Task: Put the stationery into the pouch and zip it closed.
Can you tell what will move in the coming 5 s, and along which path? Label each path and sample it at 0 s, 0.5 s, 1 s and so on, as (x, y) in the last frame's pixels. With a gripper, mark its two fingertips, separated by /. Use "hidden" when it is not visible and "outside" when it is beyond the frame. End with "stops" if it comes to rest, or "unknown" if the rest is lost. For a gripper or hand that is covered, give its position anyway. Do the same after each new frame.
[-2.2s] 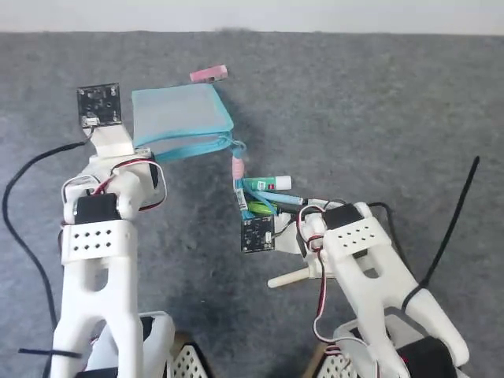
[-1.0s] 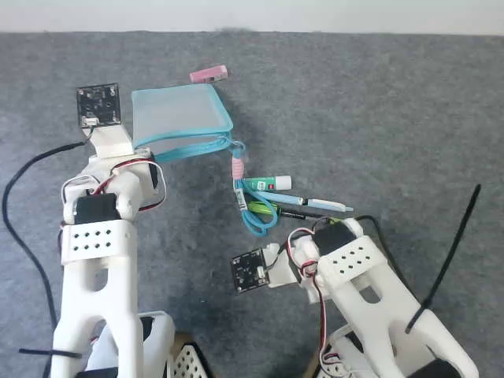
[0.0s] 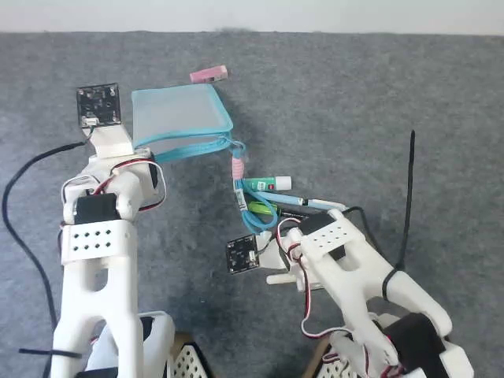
blue mesh zipper pouch: (181, 123) (181, 123) (181, 124) (180, 126) (180, 128) (180, 135) (183, 143) (188, 144) (194, 145) (194, 144) (183, 138)
cream pen: (307, 275) (313, 247) (288, 195) (258, 168) (227, 141) (220, 120) (227, 111) (229, 117) (231, 123) hidden (201, 137)
left gripper: (134, 153)/(138, 154) (134, 153)/(138, 154) (134, 155)/(138, 157) (133, 157)/(137, 158) (133, 158)/(136, 160) (129, 152)/(133, 154) (128, 145)/(132, 146) (134, 145)/(138, 146) (140, 145)/(144, 146) (140, 144)/(144, 146) (126, 141)/(130, 142)
right gripper: (301, 279)/(300, 272) (303, 247)/(306, 240) (270, 184)/(283, 176) (243, 159)/(254, 151) (216, 133)/(226, 127) (209, 113)/(222, 107) (211, 102)/(228, 93) (205, 98)/(226, 87) (200, 95)/(224, 80) (201, 107)/(226, 88) (224, 155)/(244, 134)

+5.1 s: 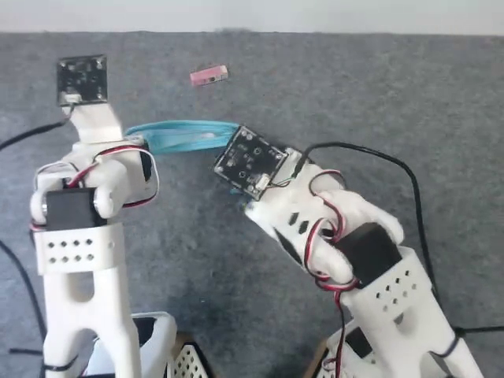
light blue pen: hidden (302, 202) (302, 202) (302, 202) (296, 205) (296, 201) (300, 193) (298, 159) (235, 123) (177, 100) (185, 118)
right gripper: (229, 165)/(247, 143) (265, 194)/(280, 171) (291, 209)/(299, 186) (293, 211)/(299, 189) (290, 212)/(295, 194) (292, 204)/(295, 195) (293, 195)/(297, 187) (290, 159)/(299, 152) (231, 132)/(242, 124) (175, 113)/(187, 103) (183, 127)/(194, 118)

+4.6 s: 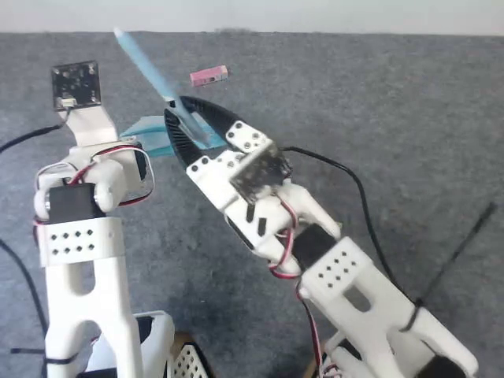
blue mesh zipper pouch: (177, 135) (177, 135) (178, 135) (180, 136) (188, 137) (191, 141) (191, 146) stops
cream pen: hidden hidden hidden hidden (198, 126) (199, 129) (200, 134) stops
light blue pen: (169, 98) (189, 123) (202, 144) (214, 160) (226, 162) (232, 166) (234, 170) (232, 175) (235, 172) (236, 169) (230, 172)
left gripper: (120, 143)/(124, 145) (121, 145)/(125, 147) (122, 148)/(126, 149) (127, 152)/(131, 153) (140, 160)/(144, 162) (144, 171)/(148, 172) (143, 181)/(146, 183) (143, 184)/(146, 185) (142, 175)/(146, 176) (142, 170)/(146, 172) (142, 170)/(146, 172)
right gripper: (167, 109)/(180, 98) (187, 132)/(198, 124) (203, 152)/(210, 144) (217, 166)/(223, 159) (230, 167)/(235, 160) (236, 171)/(241, 162) (238, 175)/(243, 165) (227, 167)/(239, 152) (249, 132)/(267, 116) (309, 159)/(326, 144) (271, 174)/(286, 158)

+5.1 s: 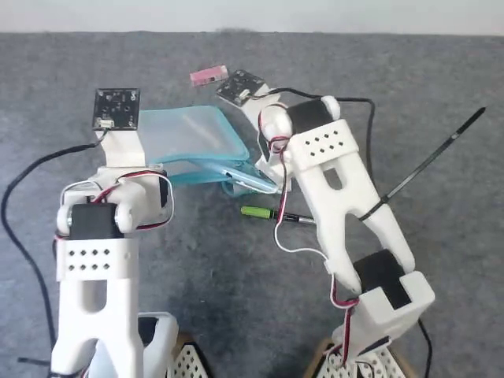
light blue pen: (229, 172) (231, 171) (226, 165) (225, 163) (226, 163) (225, 162) (222, 163) (223, 163) (222, 163) (220, 163) (214, 163)
left gripper: (142, 170)/(146, 172) (142, 170)/(146, 172) (135, 160)/(139, 162) (133, 158)/(137, 159) (133, 158)/(137, 159) (133, 158)/(137, 159) (133, 158)/(137, 159) (133, 158)/(137, 159) (133, 158)/(137, 159) (133, 158)/(137, 159) (128, 158)/(132, 160)
right gripper: (266, 176)/(280, 160) (271, 186)/(286, 169) (297, 180)/(312, 165) (267, 176)/(280, 159) (281, 170)/(296, 154) (291, 169)/(307, 153) (259, 162)/(274, 146) (265, 165)/(280, 150) (274, 169)/(289, 153) (259, 163)/(274, 147) (238, 184)/(253, 166)

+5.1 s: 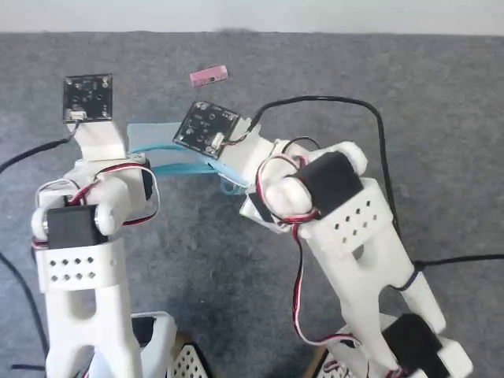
blue mesh zipper pouch: (182, 149) (182, 149) (182, 149) (178, 148) (172, 147) (168, 147) (168, 147) (168, 147) (167, 147) (167, 147) (161, 152)
light blue pen: (213, 163) (205, 158) (196, 155) (188, 153) (180, 152) (175, 150) (175, 150) (175, 150) (175, 149) (174, 148) (165, 150)
green and black marker: (291, 217) (291, 217) (291, 217) (291, 217) (291, 217) (291, 219) (291, 221) (292, 220) (291, 220) (290, 220) (296, 202)
left gripper: (126, 158)/(130, 160) (127, 158)/(131, 160) (127, 158)/(131, 160) (122, 158)/(126, 160) (115, 159)/(119, 161) (110, 161)/(114, 162) (110, 161)/(114, 162) (110, 160)/(114, 162) (110, 160)/(114, 161) (109, 160)/(113, 161) (102, 158)/(106, 160)
right gripper: (233, 192)/(247, 172) (226, 188)/(239, 169) (213, 169)/(227, 151) (235, 180)/(248, 160) (268, 202)/(277, 181) (284, 213)/(290, 190) (286, 213)/(293, 190) (282, 222)/(289, 199) (279, 226)/(285, 208) (280, 222)/(283, 214) (285, 197)/(290, 191)

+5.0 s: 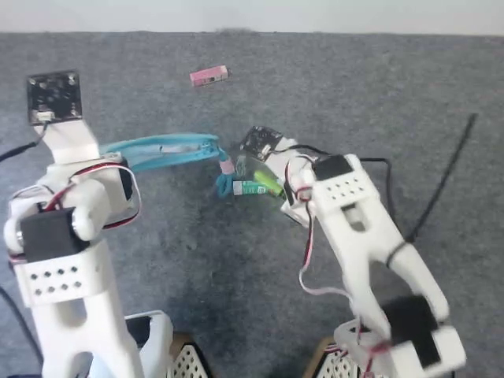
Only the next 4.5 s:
green and black marker: (296, 202) (313, 153) (269, 146) (225, 139) (181, 132) (175, 132) (169, 131) (166, 139) (163, 147) (161, 152)
right gripper: (285, 197)/(290, 191) (299, 134)/(311, 127) (254, 128)/(266, 121) (208, 122)/(221, 115) (163, 116)/(176, 109) (156, 115)/(169, 107) (149, 114)/(162, 106) (149, 118)/(165, 104) (149, 121)/(167, 102) (149, 123)/(169, 101)

